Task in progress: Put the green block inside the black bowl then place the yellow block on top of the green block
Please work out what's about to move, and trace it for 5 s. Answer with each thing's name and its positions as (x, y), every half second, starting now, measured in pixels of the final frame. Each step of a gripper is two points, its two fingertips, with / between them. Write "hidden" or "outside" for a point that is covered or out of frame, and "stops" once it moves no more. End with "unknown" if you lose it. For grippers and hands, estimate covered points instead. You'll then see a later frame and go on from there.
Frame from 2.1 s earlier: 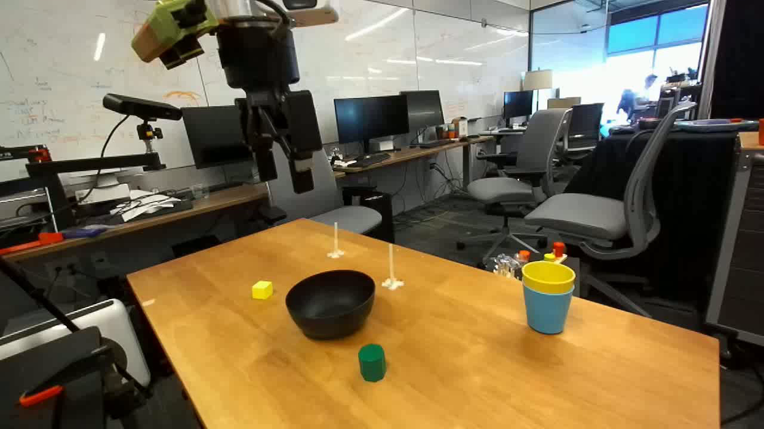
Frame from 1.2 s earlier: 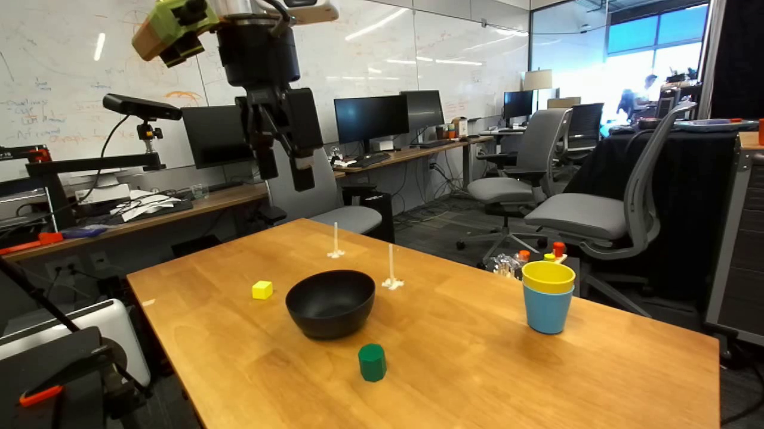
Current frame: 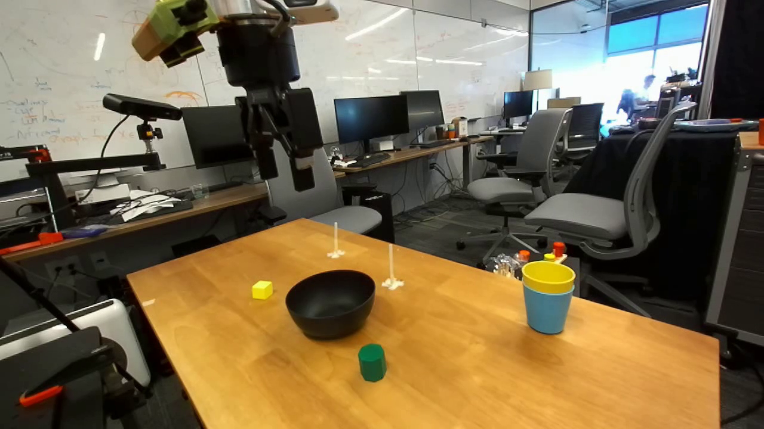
green cylindrical block: (372, 362) (372, 362) (372, 362) (372, 362) (372, 362) (372, 362) (372, 362) (372, 362) (373, 363) (373, 355) (370, 324)
gripper: (305, 189)/(272, 180) (305, 189)/(272, 180) (305, 189)/(272, 180) (310, 208)/(278, 196) (344, 259)/(320, 228) (383, 306)/(360, 267) (409, 336)/(382, 297) (396, 361)/(366, 325) (387, 384)/(360, 349) (382, 378)/(368, 361) (385, 367)/(372, 351)

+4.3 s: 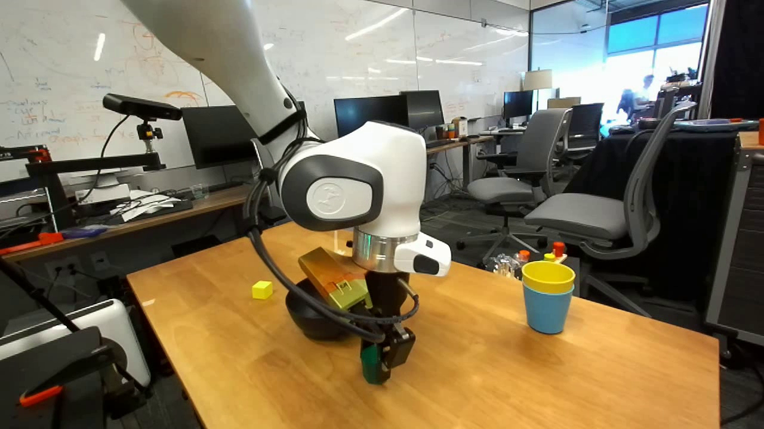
green cylindrical block: (374, 365) (371, 334) (368, 304) (360, 291) (349, 290) (350, 296) (355, 306) (360, 315) (351, 313) stops
black bowl: (331, 304) (331, 304) (331, 304) (331, 304) (331, 304) (335, 304) (340, 305) stops
gripper: (383, 380)/(366, 359) (383, 376)/(370, 359) (384, 323)/(370, 310) (368, 291)/(353, 281) (355, 297)/(340, 289) (364, 318)/(348, 310) (373, 326)/(346, 313) (375, 320)/(339, 304) (360, 302)/(325, 286) (338, 287)/(302, 272) (301, 295)/(262, 282)

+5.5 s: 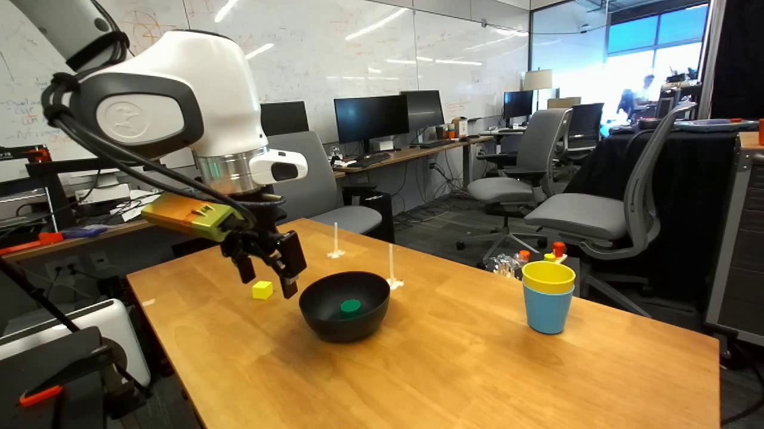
yellow cube block: (263, 290) (263, 290) (263, 290) (263, 290) (263, 290) (263, 290) (262, 289) (261, 287) (280, 267) (298, 248) (321, 241)
gripper: (290, 294)/(251, 282) (284, 295)/(245, 281) (274, 261)/(234, 255) (281, 256)/(241, 254) (283, 277)/(243, 278) (279, 287)/(242, 290) (273, 291)/(255, 293) (272, 290)/(257, 292) (281, 281)/(266, 283) (302, 246)/(286, 249) (344, 239)/(327, 241)

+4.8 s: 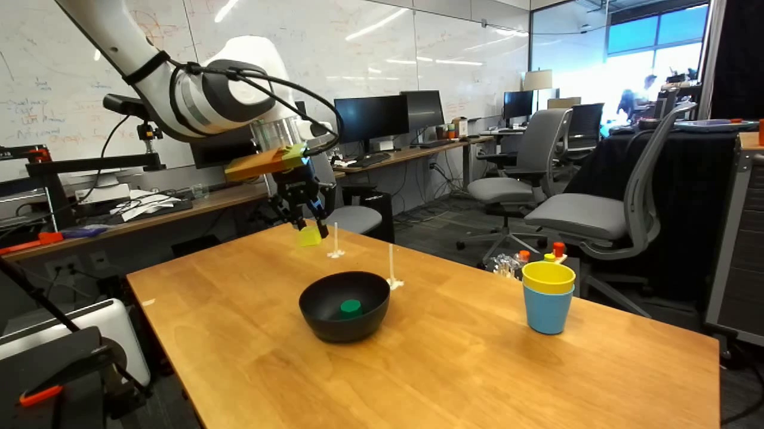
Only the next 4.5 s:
yellow cube block: (309, 236) (340, 248) (342, 271) (339, 290) (344, 296) stops
gripper: (324, 237)/(308, 239) (364, 245)/(347, 247) (356, 274)/(339, 274) (352, 293)/(336, 292) (359, 298)/(342, 297) (366, 296)/(337, 294) (354, 286)/(315, 284) (304, 274)/(261, 274) (264, 275)/(216, 276) (249, 277)/(199, 278)

